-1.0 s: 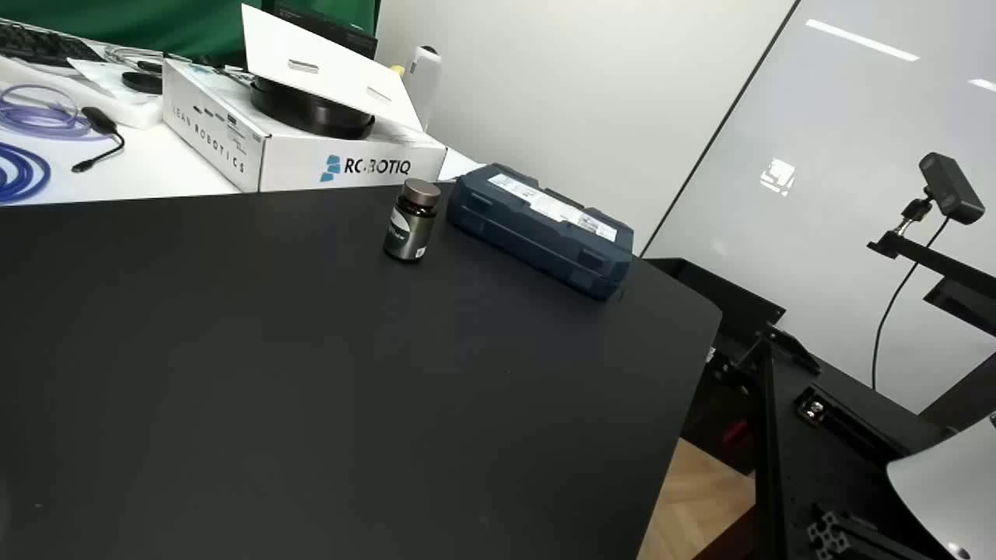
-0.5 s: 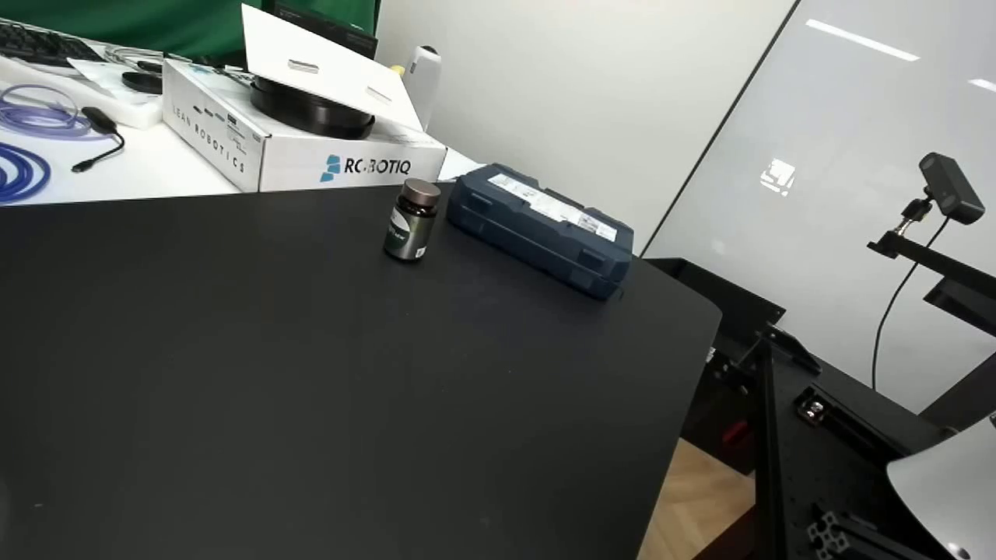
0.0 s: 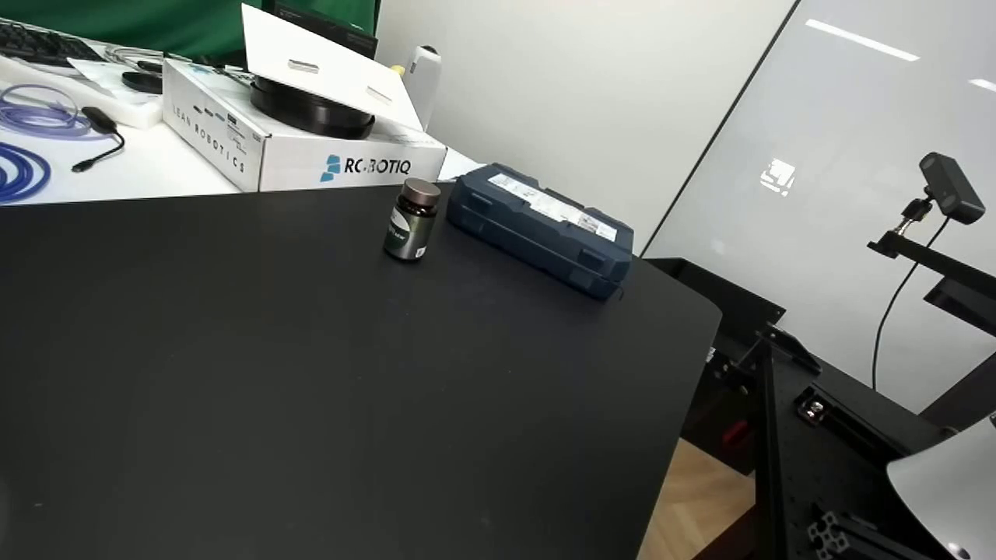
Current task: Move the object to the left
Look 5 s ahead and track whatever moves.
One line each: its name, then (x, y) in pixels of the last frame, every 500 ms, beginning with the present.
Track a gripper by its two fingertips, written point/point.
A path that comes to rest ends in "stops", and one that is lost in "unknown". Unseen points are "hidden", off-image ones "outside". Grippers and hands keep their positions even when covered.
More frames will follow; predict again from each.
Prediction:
black two-finger gripper: outside outside outside (537, 9)/(577, 34) (498, 53)/(543, 74) (449, 107)/(500, 124) (432, 137)/(487, 154) (423, 160)/(481, 178) (415, 170)/(475, 189) (407, 173)/(467, 191) (399, 175)/(460, 194)

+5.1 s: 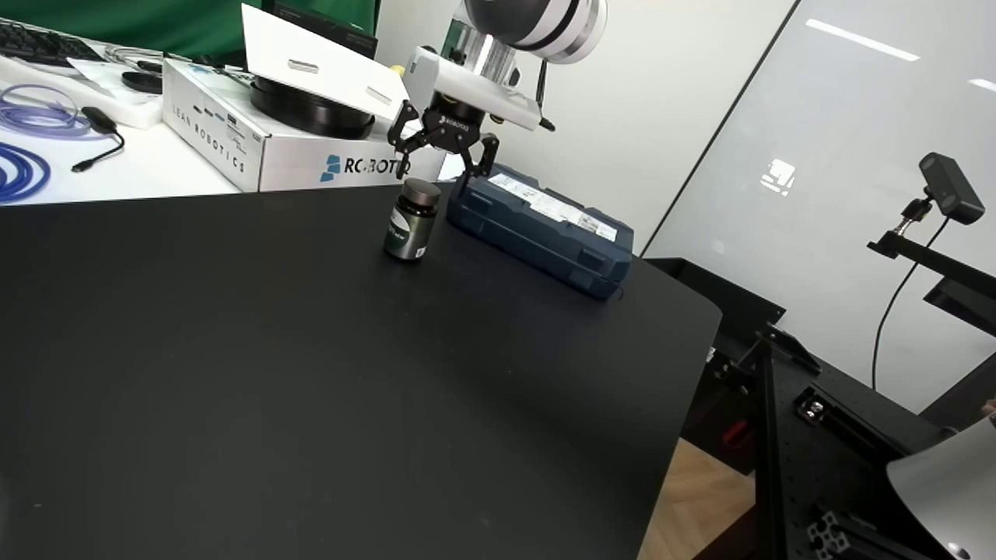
green supplement bottle with brown cap: (412, 219) (413, 209) (413, 198) (412, 186) (381, 155) (268, 194) (144, 243) (33, 297) hidden hidden hidden
black two-finger gripper: (398, 176)/(459, 194) (400, 170)/(453, 187) (402, 164)/(447, 180) (401, 156)/(440, 170) (367, 117)/(416, 130) (239, 158)/(314, 153) (96, 211)/(200, 186) (11, 260)/(74, 221) outside outside outside

